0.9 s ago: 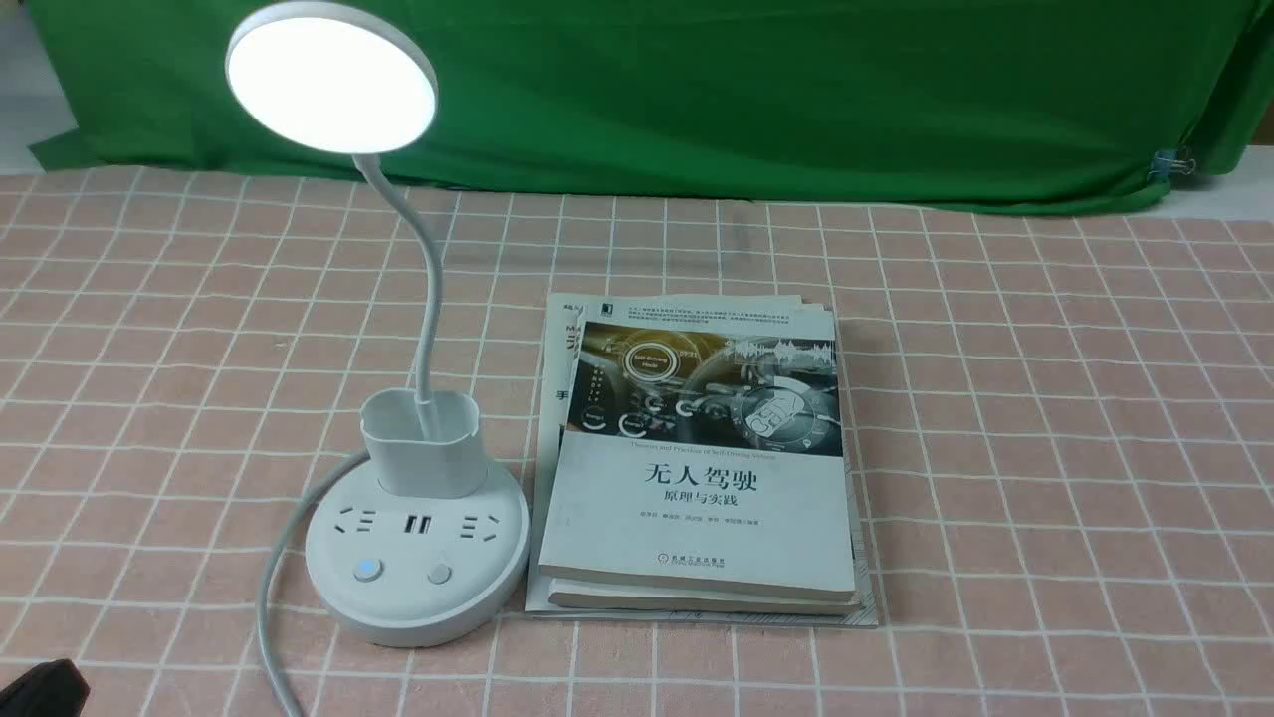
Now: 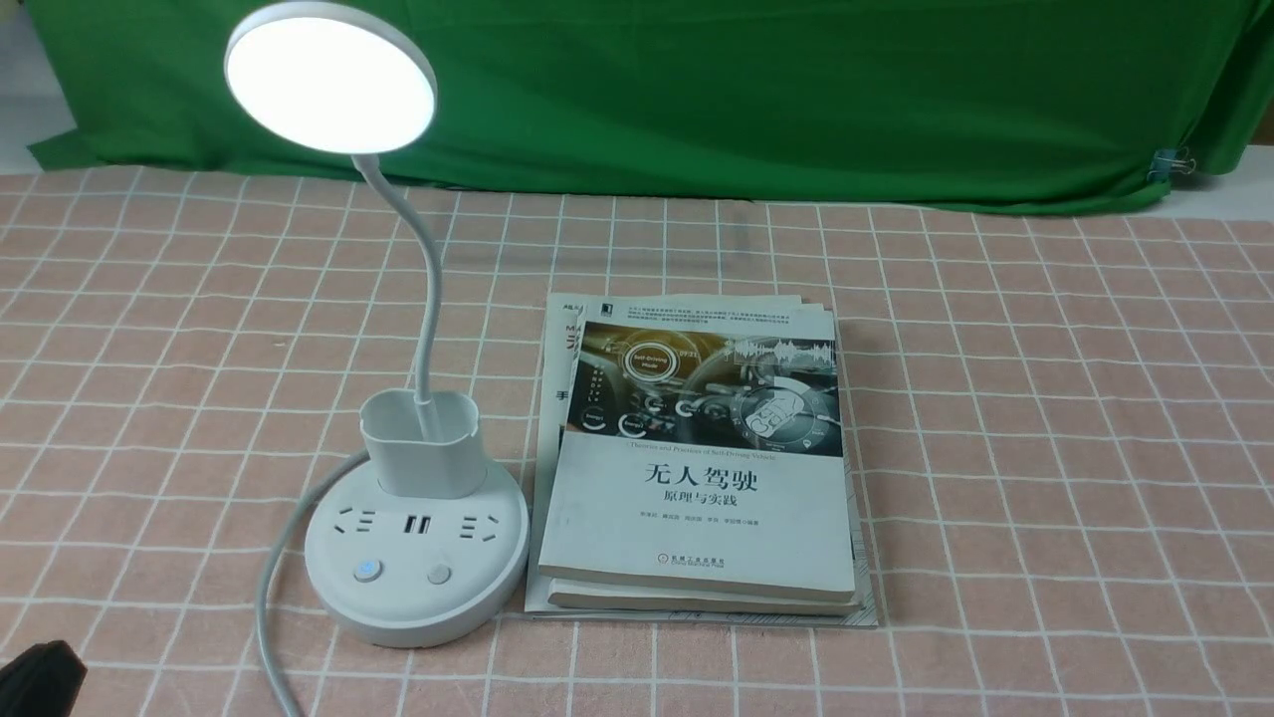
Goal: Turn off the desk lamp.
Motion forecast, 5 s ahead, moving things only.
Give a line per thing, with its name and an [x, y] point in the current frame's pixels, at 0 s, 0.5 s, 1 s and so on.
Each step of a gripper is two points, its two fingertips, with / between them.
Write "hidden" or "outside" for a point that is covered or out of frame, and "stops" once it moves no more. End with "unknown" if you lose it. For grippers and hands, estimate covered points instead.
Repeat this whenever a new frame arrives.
robot's left gripper: [39, 690]/[40, 690] [3, 609]/[4, 608] [164, 646]/[165, 646] [402, 573]/[402, 573] [432, 557]/[433, 557] [441, 547]/[441, 547] [450, 562]/[451, 563] [449, 525]/[449, 525] [448, 573]/[449, 573] stops

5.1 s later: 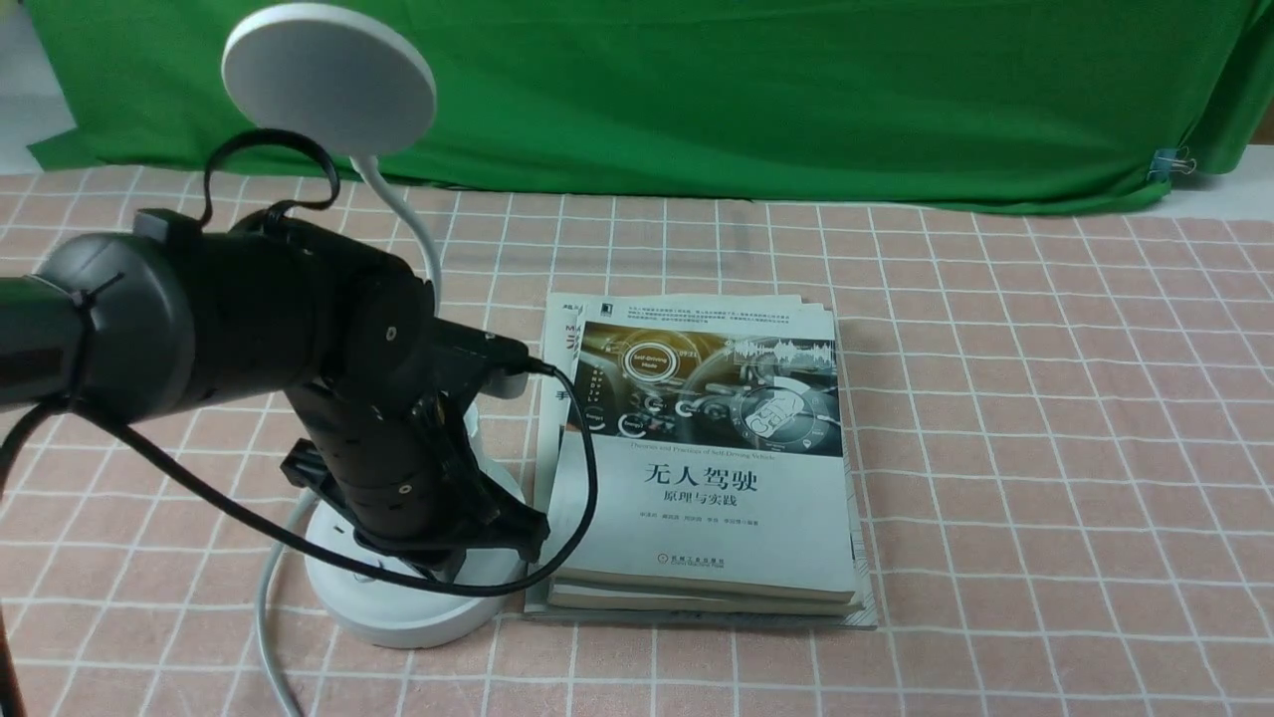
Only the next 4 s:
robot's left gripper: [451, 568]/[452, 568] [422, 502]/[423, 502] [302, 612]/[303, 612] [277, 660]/[278, 661] [45, 670]/[46, 670] [31, 704]/[32, 704] stops

